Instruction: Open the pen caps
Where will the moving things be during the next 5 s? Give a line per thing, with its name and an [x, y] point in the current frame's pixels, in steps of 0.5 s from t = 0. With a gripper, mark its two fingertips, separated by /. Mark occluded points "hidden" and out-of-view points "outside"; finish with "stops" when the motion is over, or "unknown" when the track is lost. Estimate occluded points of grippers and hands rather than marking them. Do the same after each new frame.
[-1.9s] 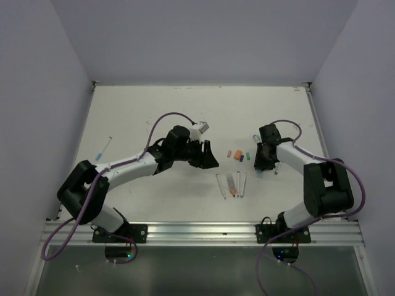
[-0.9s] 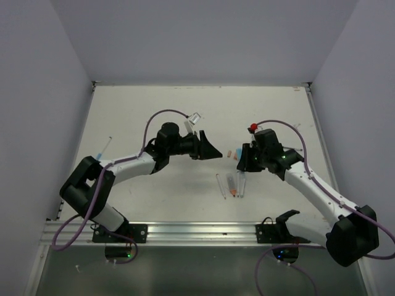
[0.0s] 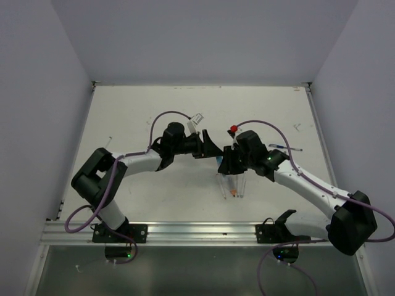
light blue highlighter: [222, 170] [220, 170] hidden hidden [205, 181] hidden [218, 189] stops
wide light blue highlighter cap: [219, 157] [217, 157] hidden hidden [198, 142] [203, 143] hidden hidden hidden hidden hidden
robot's left gripper: [217, 154]/[224, 153] [219, 154]/[221, 154] [218, 155]/[220, 155] [210, 154]/[212, 153] [192, 130]/[194, 129] [203, 140]/[205, 139] [213, 149]/[215, 148] [215, 148]/[220, 147] [201, 141]/[209, 139] [137, 133]/[147, 128] [105, 142]/[117, 136]
robot's right gripper: [219, 170]/[223, 170] [217, 169]/[221, 169] [216, 170]/[217, 169] [211, 170]/[214, 169] [204, 193]/[207, 192] [212, 189]/[215, 188] [215, 189]/[219, 188] [211, 189]/[222, 186] [207, 178]/[221, 174] [201, 185]/[213, 179] [195, 195]/[205, 187]

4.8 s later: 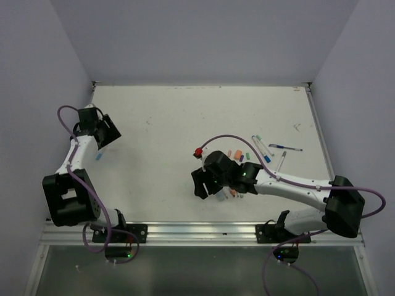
thin white pen with light blue tip: [105, 147] [105, 147] hidden [106, 144] [135, 138] [163, 147] [184, 159] [186, 160] [188, 159] [192, 151] [210, 137]
small light blue pen cap: [99, 157] [99, 157] hidden [105, 154] [135, 149] [161, 159] [179, 172] [182, 172] hidden hidden hidden
robot's left gripper: [106, 143]/[119, 135] [96, 143]/[110, 138] [100, 151]/[113, 146] [104, 149]/[104, 149] [128, 141]/[128, 141] [180, 157]/[180, 157] [184, 162]/[184, 162] [185, 162]/[187, 163] [185, 167]/[188, 169] [191, 170]/[191, 170] [193, 172]/[193, 172]
robot's right gripper: [195, 193]/[206, 185] [196, 197]/[205, 189] [197, 196]/[207, 188] [197, 196]/[206, 188] [201, 181]/[211, 176] [193, 163]/[203, 162] [187, 156]/[194, 157] [185, 153]/[185, 153] [187, 151]/[189, 151] [191, 148]/[193, 149] [216, 123]/[217, 124]

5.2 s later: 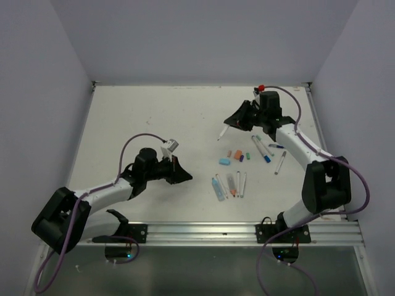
thin white pen with light blue tip: [225, 130] [233, 157] [229, 173] [218, 182] [211, 187] [202, 187] [182, 191] [170, 194] [167, 196] [172, 198] [173, 199]
robot's left gripper: [191, 176]/[191, 176] [208, 148]/[208, 148] [217, 148]/[218, 148] [215, 150]/[219, 150] [182, 134]/[187, 134] [179, 147]/[184, 148] [179, 161]/[183, 162] [165, 175]/[165, 175] [159, 190]/[162, 188] [175, 192]/[178, 191] [168, 191]/[177, 188]
robot's right gripper: [225, 122]/[227, 123] [232, 153]/[234, 154] [226, 168]/[228, 168] [214, 174]/[216, 174] [208, 180]/[210, 180] [203, 176]/[209, 175] [229, 148]/[239, 149] [251, 147]/[260, 150] [248, 147]/[257, 151] [250, 148]/[259, 151] [247, 148]/[255, 152]

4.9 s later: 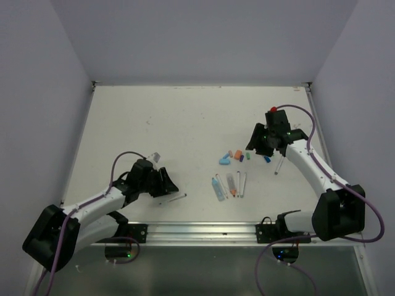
thin white pen with light blue tip: [173, 199] [173, 199] [174, 200] [176, 203] [176, 203] [178, 202] [187, 197] [192, 194] stops
robot's left gripper: [171, 191]/[177, 189] [169, 191]/[178, 188] [176, 198]/[186, 195] [182, 198]/[193, 196] [161, 205]/[173, 200] [174, 204]/[185, 199] [188, 199]/[198, 195] [200, 195]/[209, 192] [198, 191]/[207, 193] [203, 189]/[211, 192] [201, 187]/[208, 190]
robot's right gripper: [247, 148]/[256, 152] [246, 147]/[254, 150] [245, 146]/[254, 149] [246, 148]/[255, 151] [245, 148]/[254, 151] [246, 149]/[254, 152] [246, 152]/[254, 156] [256, 156]/[265, 161] [275, 159]/[282, 164] [277, 163]/[283, 167] [278, 166]/[280, 167]

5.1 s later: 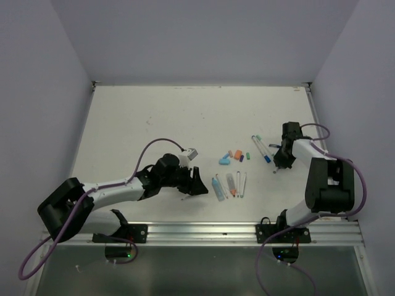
white marker with grey end: [280, 163] [267, 166] [237, 162] [218, 162] [213, 164] [210, 165] [209, 164] hidden [210, 189] stops
robot's left gripper: [200, 188]/[208, 190] [202, 180]/[212, 183] [208, 150]/[216, 150] [210, 153]/[216, 151] [214, 153]/[215, 152] [214, 154]/[214, 154] [210, 140]/[210, 140] [199, 136]/[200, 136] [202, 152]/[203, 152] [207, 158]/[210, 158] [206, 157]/[212, 156]
robot's right gripper: [278, 166]/[279, 167] [278, 160]/[278, 161] [230, 164]/[230, 164] [218, 165]/[219, 165] [212, 169]/[212, 169] [209, 168]/[213, 168] [207, 177]/[208, 177] [214, 183]/[215, 183] [210, 188]/[210, 188] [210, 187]/[215, 185] [218, 163]/[228, 162]

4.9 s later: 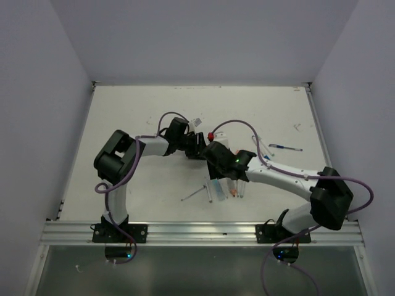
white marker with dark blue cap: [261, 149] [261, 149] [261, 149] [258, 149] [254, 149] [238, 140] [214, 149] [210, 150] [210, 149] [209, 148] [205, 148]
robot's left gripper: [206, 158]/[212, 156] [203, 156]/[209, 154] [198, 158]/[204, 158] [196, 162]/[202, 162] [196, 163]/[202, 163] [194, 165]/[202, 165] [204, 162]/[211, 164] [207, 161]/[213, 162] [211, 163]/[213, 164] [211, 164]/[212, 164] [205, 163]/[207, 163]
robot's right gripper: [213, 172]/[222, 170] [252, 146]/[265, 147] [252, 152]/[264, 152] [252, 149]/[264, 148] [251, 147]/[255, 147] [250, 139]/[251, 139] [215, 145]/[216, 145] [209, 147]/[210, 147] [209, 146]/[210, 146] [205, 148]/[209, 149] [204, 147]/[207, 147]

